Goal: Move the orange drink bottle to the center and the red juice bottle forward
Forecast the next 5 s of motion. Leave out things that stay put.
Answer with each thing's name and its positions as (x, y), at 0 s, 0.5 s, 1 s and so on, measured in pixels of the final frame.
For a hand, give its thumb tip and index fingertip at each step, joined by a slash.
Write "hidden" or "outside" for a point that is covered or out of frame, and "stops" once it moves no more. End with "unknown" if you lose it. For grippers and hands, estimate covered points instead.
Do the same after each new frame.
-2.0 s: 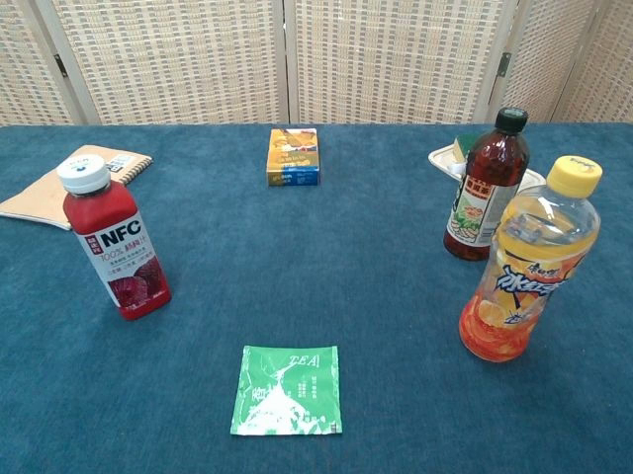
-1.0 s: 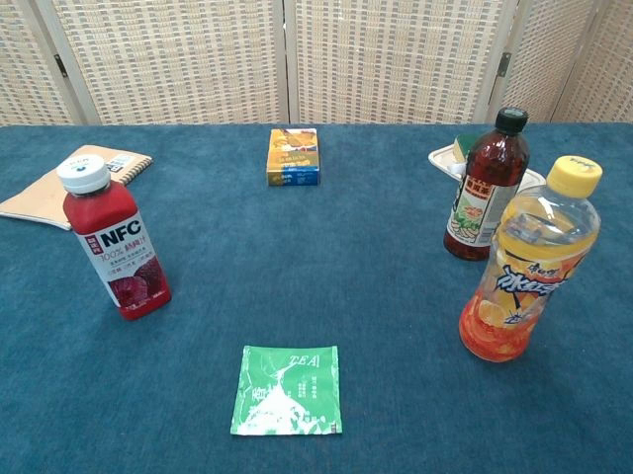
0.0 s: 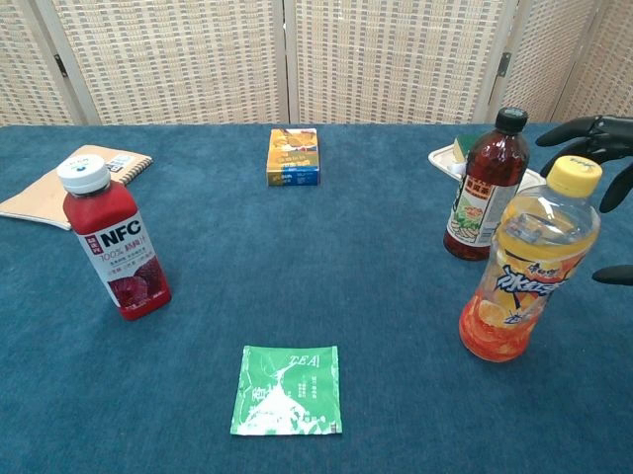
orange drink bottle with yellow cap: (529, 263) (529, 263) (524, 258) (520, 228) (483, 156) (438, 115) (398, 107) (367, 116) (345, 132) (329, 151) (325, 164)
right robot hand: (593, 276)/(537, 142) (556, 287)/(505, 165) (535, 282)/(500, 198) (527, 251)/(503, 169) (485, 179)/(473, 90) (436, 136)/(433, 50) (394, 123)/(396, 42) (361, 130)/(367, 55) (339, 144)/(345, 73) (324, 160)/(330, 93) (319, 172)/(326, 107)

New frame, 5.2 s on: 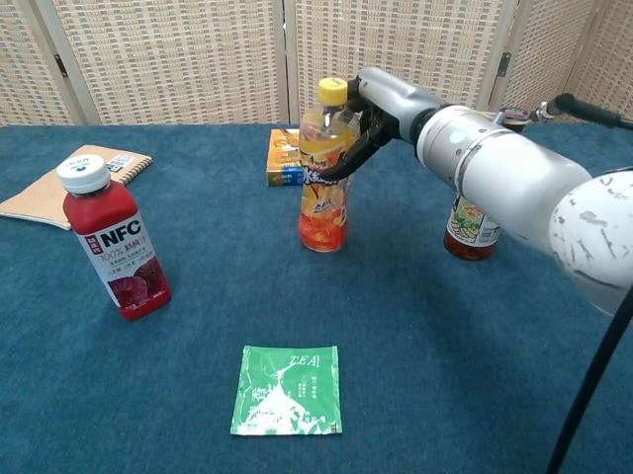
left robot hand: outside outside outside outside outside outside outside outside (19, 238)/(47, 144) (66, 241)/(94, 151) (104, 243)/(131, 164)
right robot hand: (320, 175)/(326, 111) (323, 179)/(329, 115) (329, 170)/(330, 91) (341, 148)/(336, 46) (400, 104)/(397, 10) (471, 67)/(475, 0) outside outside outside outside outside

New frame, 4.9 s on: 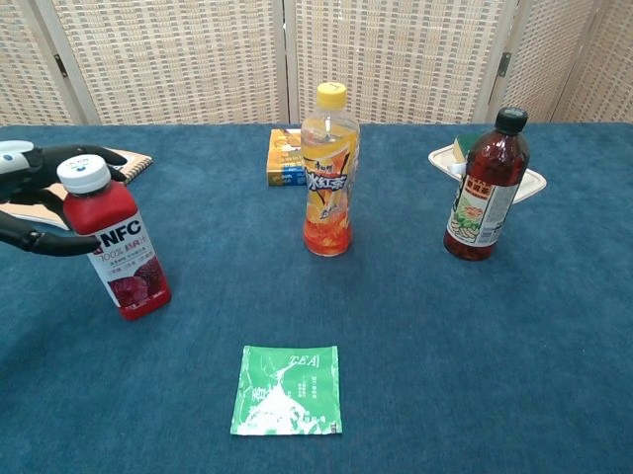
red NFC juice bottle: (115, 240) (122, 239) (121, 240) (116, 236) (121, 208) (136, 177) (151, 169) (162, 164) (171, 168) (176, 165) (174, 174)
left robot hand: (99, 243)/(126, 161) (127, 243)/(152, 178) (137, 248)/(156, 199) (139, 231)/(145, 210) (145, 200)/(148, 178) (161, 170)/(163, 148) (176, 163)/(176, 143) (186, 156)/(185, 137) (194, 159)/(191, 140) (198, 155)/(196, 138) (196, 166)/(194, 148)

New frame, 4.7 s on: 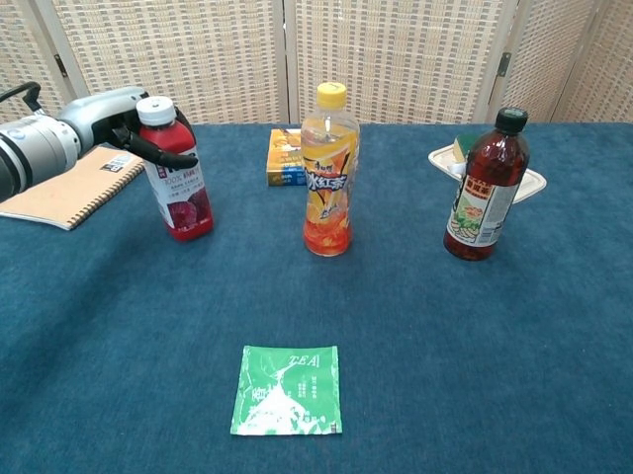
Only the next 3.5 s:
left robot hand: (197, 162)/(195, 144) (196, 169)/(194, 150) (196, 176)/(196, 112) (179, 162)/(179, 96) (156, 146)/(158, 77) (128, 134)/(133, 58) outside outside

